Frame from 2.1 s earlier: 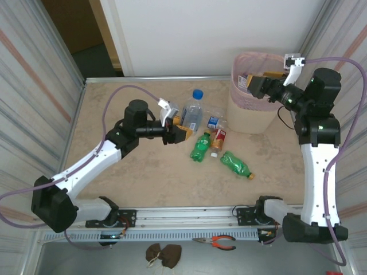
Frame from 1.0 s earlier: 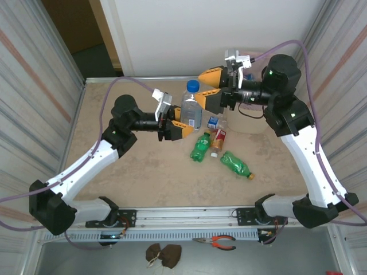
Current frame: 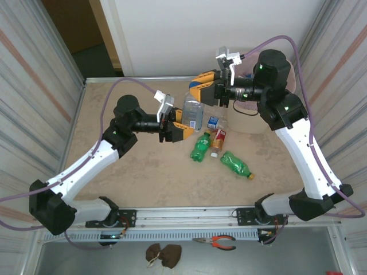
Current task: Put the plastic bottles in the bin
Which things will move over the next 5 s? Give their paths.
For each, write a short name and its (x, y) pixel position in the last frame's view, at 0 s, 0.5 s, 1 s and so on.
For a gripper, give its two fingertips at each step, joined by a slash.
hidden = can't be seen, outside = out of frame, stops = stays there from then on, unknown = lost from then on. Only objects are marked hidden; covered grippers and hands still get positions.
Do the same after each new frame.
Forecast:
clear square bottle with blue cap: (193, 107) (207, 98) (244, 77) (270, 75) (274, 88) (272, 91) (275, 91) (275, 91) hidden hidden hidden
robot's left gripper: (194, 121)/(194, 131) (189, 114)/(190, 127) (186, 114)/(188, 128) (186, 115)/(187, 129) (185, 116)/(187, 129) (185, 115)/(187, 129) (184, 118)/(187, 129) (191, 127)/(199, 135) (189, 141)/(200, 146) (192, 149)/(205, 154) (192, 153)/(205, 158)
robot's right gripper: (192, 89)/(193, 83) (215, 76)/(217, 73) (257, 55)/(263, 54) (278, 52)/(285, 52) (274, 73)/(280, 73) (268, 80)/(279, 80) (271, 73)/(285, 74) (269, 75)/(284, 77) (268, 84)/(283, 86) (268, 86)/(283, 88) (267, 87)/(282, 89)

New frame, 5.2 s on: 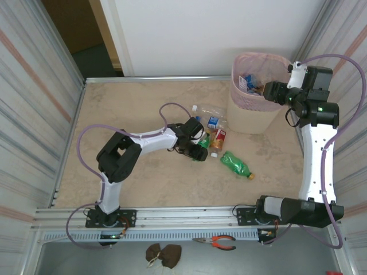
green bottle with yellow cap: (201, 146) (197, 133) (195, 119) (198, 108) (198, 107) (200, 110) (200, 109) (218, 95) (236, 81) (255, 61) (256, 64)
robot's left gripper: (193, 154)/(204, 158) (192, 151)/(202, 155) (188, 131)/(197, 135) (196, 116)/(202, 125) (200, 115)/(201, 128) (201, 118)/(201, 132) (201, 119)/(202, 132) (200, 114)/(202, 132) (193, 113)/(197, 131) (193, 113)/(198, 130) (196, 113)/(200, 128)
robot's right gripper: (267, 87)/(282, 89) (266, 88)/(281, 90) (247, 90)/(261, 88) (223, 98)/(234, 89) (206, 101)/(212, 87) (203, 92)/(207, 82) (204, 90)/(206, 85) (206, 87)/(208, 83) (247, 57)/(252, 56) (275, 39)/(280, 41) (276, 46)/(279, 50)

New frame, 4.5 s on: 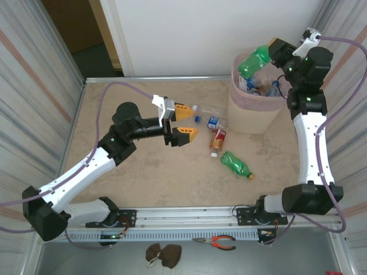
green bottle with yellow cap: (255, 61) (256, 64) (256, 66) (255, 68) (254, 70) (252, 72) stops
robot's left gripper: (194, 113)/(198, 130) (196, 113)/(200, 128) (196, 113)/(201, 127) (197, 114)/(201, 127) (199, 114)/(205, 125) (202, 120)/(208, 130) (202, 123)/(209, 131) (201, 130)/(210, 135) (211, 149)/(219, 153) (209, 153)/(217, 157) (210, 152)/(217, 156)
robot's right gripper: (275, 39)/(280, 41) (276, 46)/(279, 50) (267, 53)/(271, 57) (267, 58)/(276, 65) (273, 56)/(282, 62) (253, 50)/(259, 54) (257, 60)/(262, 64) (269, 52)/(277, 56) (275, 64)/(283, 69) (280, 64)/(288, 69) (282, 64)/(290, 69)

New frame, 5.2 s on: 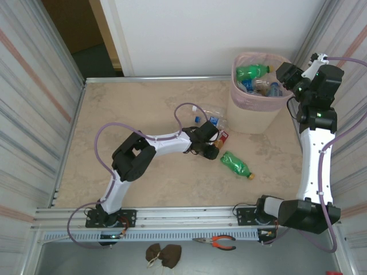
amber bottle with red label: (218, 143) (213, 145) (216, 126) (219, 113) (220, 111) (225, 106) (235, 95) (245, 84) (265, 73) (282, 70) (282, 80)
robot's left gripper: (210, 152)/(216, 155) (205, 154)/(210, 157) (207, 136)/(212, 139) (214, 123)/(218, 127) (218, 123)/(220, 128) (218, 122)/(220, 128) (218, 121)/(220, 127) (212, 113)/(218, 126) (207, 114)/(213, 126) (204, 111)/(211, 123) (205, 113)/(212, 124)
robot's right gripper: (282, 65)/(290, 69) (281, 66)/(289, 71) (259, 71)/(266, 73) (227, 88)/(236, 83) (224, 94)/(233, 87) (221, 99)/(228, 91) (219, 101)/(225, 94) (226, 89)/(233, 84) (272, 54)/(282, 56) (283, 56)/(295, 59) (278, 67)/(290, 68)

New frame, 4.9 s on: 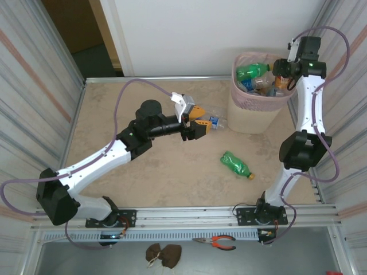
clear bottle with blue label: (212, 122) (212, 122) (212, 122) (212, 122) (212, 122) (212, 122) (212, 122) (212, 122) (211, 123) (212, 120) (213, 112)
robot's left gripper: (205, 112)/(212, 124) (205, 113)/(211, 124) (204, 114)/(210, 124) (198, 114)/(204, 121) (193, 118)/(195, 130) (199, 112)/(198, 124) (199, 115)/(198, 126) (199, 117)/(198, 125) (198, 119)/(197, 125) (196, 123)/(195, 128) (197, 119)/(198, 124)
robot's right gripper: (278, 68)/(291, 69) (270, 68)/(287, 69) (269, 67)/(283, 67) (258, 78)/(272, 78) (262, 83)/(276, 83) (263, 84)/(277, 84) (264, 86)/(278, 87) (264, 86)/(278, 86) (264, 85)/(278, 86) (266, 85)/(280, 85) (256, 91)/(269, 89)

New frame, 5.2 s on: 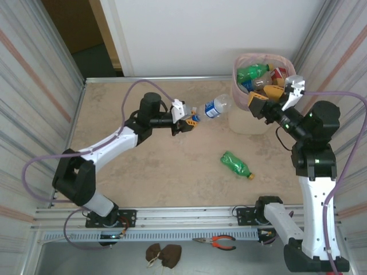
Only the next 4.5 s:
clear bottle with blue label: (214, 108) (217, 112) (221, 115) (222, 116) (236, 100) (259, 82) (268, 82) (264, 86) (260, 88) (259, 89)
robot's left gripper: (198, 117)/(199, 123) (204, 123)/(203, 130) (208, 126)/(207, 134) (208, 126)/(208, 133) (203, 120)/(204, 138) (193, 118)/(196, 137) (192, 118)/(196, 136) (190, 117)/(194, 136) (189, 118)/(194, 136) (188, 117)/(194, 133)
robot's right gripper: (250, 93)/(263, 88) (232, 111)/(245, 90) (219, 120)/(226, 97) (215, 115)/(220, 100) (218, 102)/(226, 91) (266, 54)/(277, 56) (269, 56)/(281, 58) (257, 72)/(267, 75) (260, 69)/(275, 74) (248, 68)/(262, 71)

